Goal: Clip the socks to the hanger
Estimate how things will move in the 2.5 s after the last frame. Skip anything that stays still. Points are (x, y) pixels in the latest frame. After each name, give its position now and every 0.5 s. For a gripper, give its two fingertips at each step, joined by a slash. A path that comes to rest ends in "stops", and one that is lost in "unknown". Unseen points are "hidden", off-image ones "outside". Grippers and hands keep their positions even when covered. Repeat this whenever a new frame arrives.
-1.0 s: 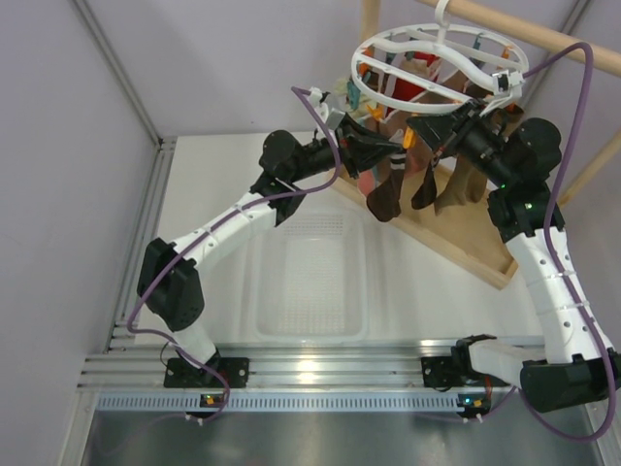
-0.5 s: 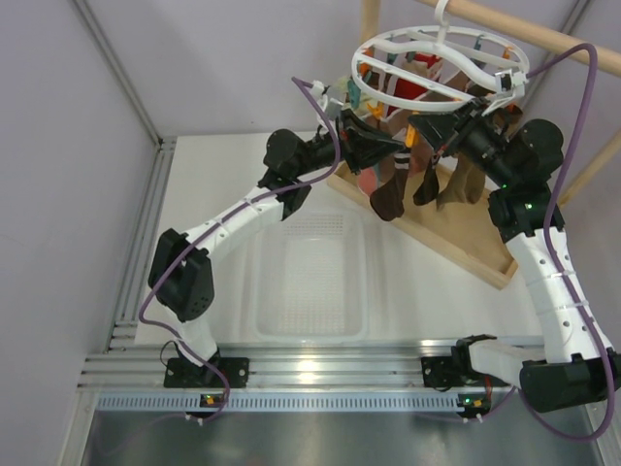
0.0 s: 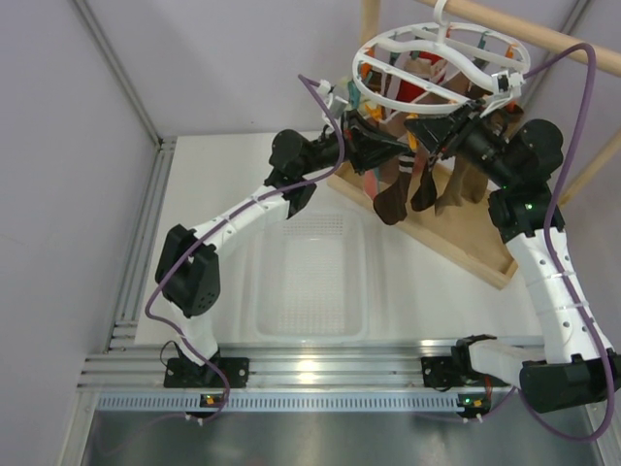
dark brown sock with white stripes: (395, 193) (409, 186) (405, 185) (409, 185) (401, 172) (408, 182)
robot's left gripper: (409, 144)/(409, 145) (412, 142)/(412, 143) (412, 142)/(412, 143) (402, 144)/(408, 158) (338, 156)/(353, 179) (264, 199)/(294, 216)
robot's right gripper: (405, 121)/(410, 120) (398, 130)/(406, 128) (391, 138)/(409, 132) (409, 145)/(434, 140) (428, 179)/(458, 168) (425, 241)/(458, 227)

